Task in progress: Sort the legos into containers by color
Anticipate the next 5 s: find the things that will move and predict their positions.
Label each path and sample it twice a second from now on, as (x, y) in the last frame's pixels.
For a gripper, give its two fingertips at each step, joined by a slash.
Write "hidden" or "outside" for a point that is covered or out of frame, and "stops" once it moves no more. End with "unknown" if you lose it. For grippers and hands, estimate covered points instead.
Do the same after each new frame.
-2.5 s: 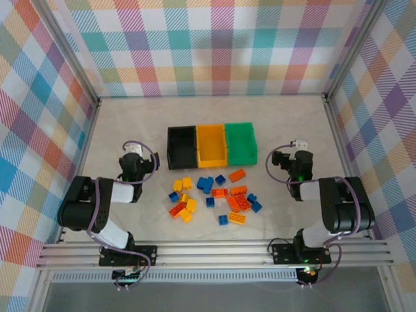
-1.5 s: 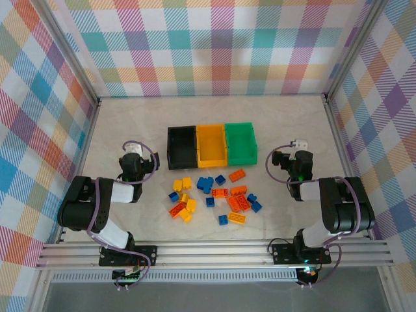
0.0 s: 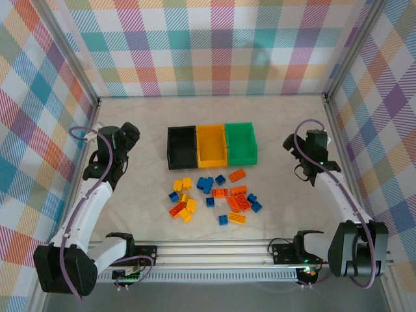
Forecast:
long orange lego brick: (237, 175) (237, 175) (237, 175) (237, 175) hidden hidden hidden hidden (235, 143) hidden hidden
robot's left gripper: (115, 146)/(129, 129) (153, 166)/(172, 156) (154, 179)/(173, 169) (153, 182)/(172, 172) (154, 184)/(172, 175) (153, 185)/(172, 175) (150, 188)/(170, 178) (151, 199)/(171, 191) (160, 196)/(176, 194) (167, 187)/(181, 187) (168, 187)/(178, 187)
robot's right gripper: (291, 141)/(309, 156) (247, 173)/(266, 177) (230, 177)/(252, 178) (230, 171)/(249, 178) (238, 175)/(250, 180) (248, 176)/(255, 178) (239, 143)/(246, 144) (231, 139)/(247, 142) (230, 141)/(248, 145) (232, 142)/(250, 147) (233, 143)/(251, 147)

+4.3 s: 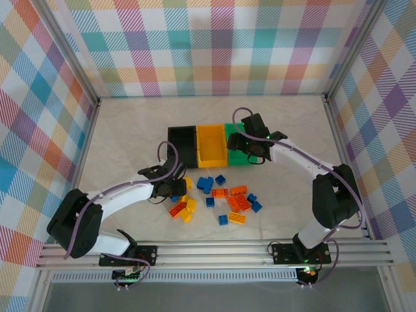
long orange lego brick: (239, 190) (239, 190) (239, 190) (239, 190) (239, 190) (239, 190) (239, 190) (239, 190) hidden (240, 140) (242, 148)
robot's left gripper: (165, 189)/(181, 188) (167, 188)/(179, 188) (169, 184)/(176, 184) (178, 152)/(186, 151) (174, 142)/(184, 141) (168, 140)/(191, 134) (161, 174)/(184, 169) (159, 178)/(182, 172) (157, 177)/(180, 171) (150, 186)/(173, 180) (152, 188)/(174, 182)
robot's right gripper: (232, 143)/(250, 147) (233, 143)/(251, 147) (234, 144)/(252, 149) (238, 152)/(256, 157) (241, 159)/(259, 165) (239, 174)/(257, 178) (228, 190)/(249, 189) (232, 190)/(246, 188) (230, 167)/(244, 166) (236, 133)/(249, 135) (231, 131)/(252, 134)

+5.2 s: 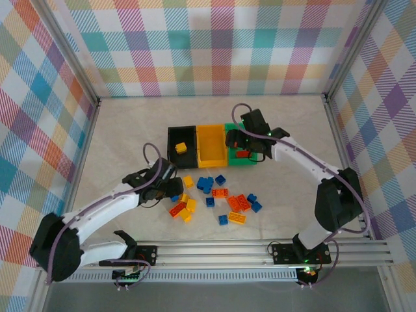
small blue lego brick: (174, 196) (174, 196) (174, 196) hidden hidden (216, 155) stops
long orange lego brick: (177, 209) (177, 209) (175, 212) (172, 216) stops
robot's left gripper: (159, 189)/(177, 186) (163, 188)/(182, 187) (168, 195)/(181, 194) (169, 194)/(175, 193) (189, 164)/(194, 163) (208, 145)/(215, 145) (194, 150)/(213, 151) (179, 178)/(199, 177) (179, 181)/(192, 179) (178, 180)/(185, 179) (178, 145)/(184, 143)
robot's right gripper: (231, 139)/(252, 143) (235, 153)/(256, 157) (236, 152)/(257, 157) (236, 153)/(257, 157) (241, 158)/(262, 163) (244, 168)/(265, 173) stops

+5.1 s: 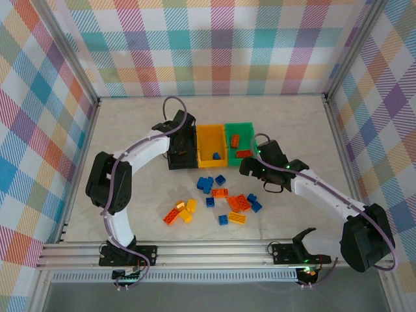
small blue lego brick: (252, 198) (252, 198) (252, 198) (252, 198) hidden hidden (211, 146) hidden hidden (207, 140) (207, 140)
robot's left gripper: (176, 146)/(183, 145) (176, 140)/(197, 136) (157, 194)/(180, 189) (157, 196)/(180, 190) (158, 195)/(180, 189) (156, 193)/(178, 187) (152, 194)/(174, 188) (151, 196)/(173, 190) (161, 210)/(181, 209) (153, 222)/(173, 222) (165, 215)/(181, 217)
robot's right gripper: (244, 168)/(265, 173) (244, 171)/(266, 177) (244, 181)/(264, 185) (246, 195)/(261, 198) (256, 195)/(269, 198) (253, 189)/(259, 190) (214, 145)/(219, 145) (203, 139)/(219, 139) (213, 151)/(230, 151) (216, 152)/(234, 153) (218, 150)/(237, 152)

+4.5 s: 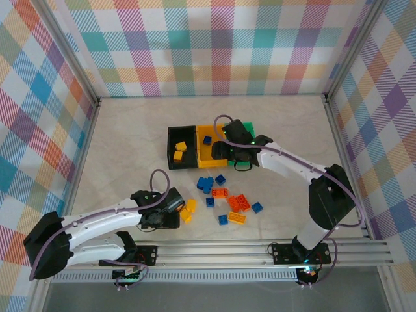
long orange lego brick: hidden hidden (179, 210) (211, 169) (227, 156) (234, 150) stops
long orange lego brick: (243, 202) (243, 202) (243, 202) (243, 202) (243, 202) (243, 202) (243, 202) (243, 202) (244, 200) (233, 152) (233, 138)
yellow lego brick: (185, 215) (190, 213) (194, 211) stops
robot's left gripper: (153, 222)/(173, 222) (164, 215)/(181, 217) (170, 211)/(177, 212) (208, 164)/(214, 165) (233, 135)/(240, 135) (222, 139)/(243, 138) (186, 173)/(209, 172) (170, 186)/(193, 183) (169, 187)/(192, 183) (164, 188)/(187, 185) (155, 196)/(178, 191)
robot's right gripper: (216, 152)/(234, 153) (218, 150)/(237, 152) (221, 152)/(240, 154) (248, 160)/(267, 165) (250, 168)/(270, 173) (245, 172)/(264, 177) (236, 196)/(252, 196) (236, 202)/(248, 201) (239, 198)/(246, 198) (229, 149)/(237, 150) (231, 131)/(241, 133)

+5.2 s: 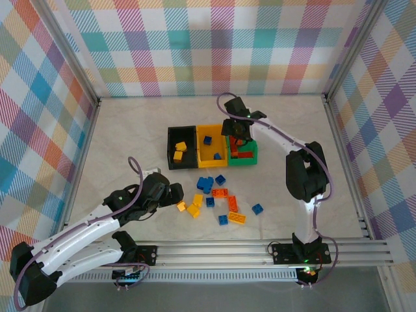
yellow lego brick: (181, 205) hidden hidden hidden hidden (186, 157) (186, 157) (186, 157) (186, 157) hidden hidden
robot's left gripper: (155, 196)/(178, 190) (168, 203)/(186, 201) (172, 204)/(185, 203) (168, 202)/(175, 201) (173, 149)/(179, 147) (176, 145)/(191, 141) (180, 175)/(203, 174) (180, 208)/(200, 213) (186, 209)/(198, 213) (180, 191)/(190, 193) (175, 151)/(185, 151)
robot's right gripper: (228, 130)/(244, 134) (230, 149)/(248, 152) (234, 154)/(252, 157) (235, 155)/(252, 159) (238, 163)/(255, 167) (236, 172)/(254, 176) (237, 192)/(256, 194) (240, 193)/(259, 196) (241, 192)/(260, 195) (241, 191)/(260, 193) (239, 189)/(258, 191)

